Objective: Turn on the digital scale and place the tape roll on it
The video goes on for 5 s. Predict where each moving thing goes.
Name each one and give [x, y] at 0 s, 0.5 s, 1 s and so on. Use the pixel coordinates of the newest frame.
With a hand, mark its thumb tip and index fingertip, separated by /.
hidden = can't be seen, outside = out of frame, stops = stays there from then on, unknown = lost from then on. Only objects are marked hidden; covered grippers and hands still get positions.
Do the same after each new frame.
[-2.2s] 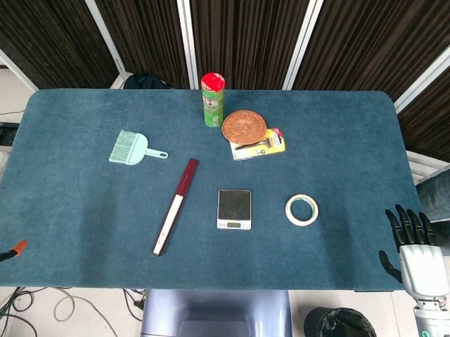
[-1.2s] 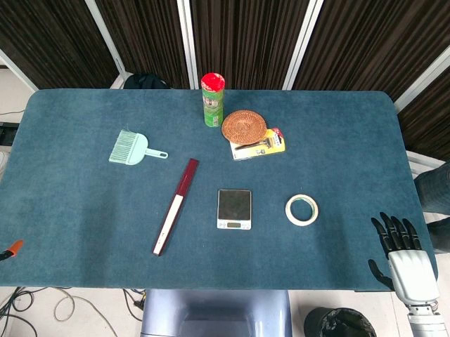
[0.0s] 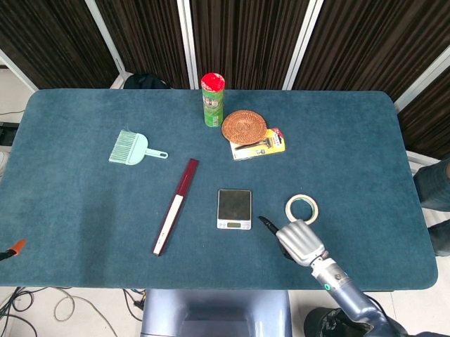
right robot hand: [287, 256]/[259, 217] [265, 256]/[238, 221] [253, 255]/[226, 223] [248, 252]/[222, 223] stops

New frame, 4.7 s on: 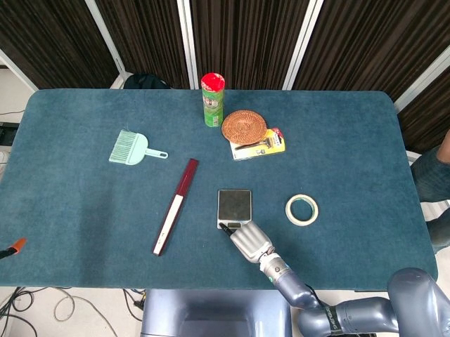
white tape roll: [302, 210] [302, 210] [302, 210] [302, 210] [302, 210] hidden [302, 210] [302, 210] [301, 210] [291, 204] [261, 202]
right robot hand: [245, 251]/[220, 224] [245, 251]/[220, 224] [245, 251]/[220, 224] [242, 241]/[221, 212] [251, 229]/[233, 196] [275, 222]/[262, 185] [292, 225]/[280, 188] [300, 226]/[290, 190] [303, 226]/[293, 192] [293, 220]/[283, 188] [264, 219]/[251, 187]

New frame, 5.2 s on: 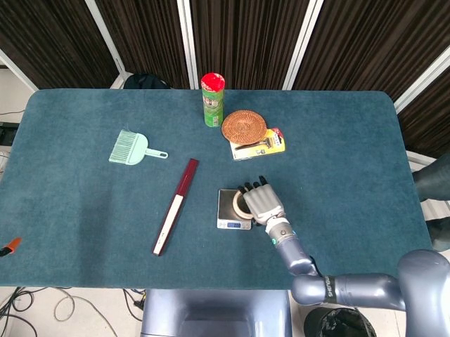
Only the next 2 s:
white tape roll: [249, 203] [239, 204] [236, 203] stops
right robot hand: [252, 219]/[239, 187] [243, 220]/[228, 187] [240, 220]/[225, 188] [243, 217]/[228, 182] [250, 211]/[233, 173]

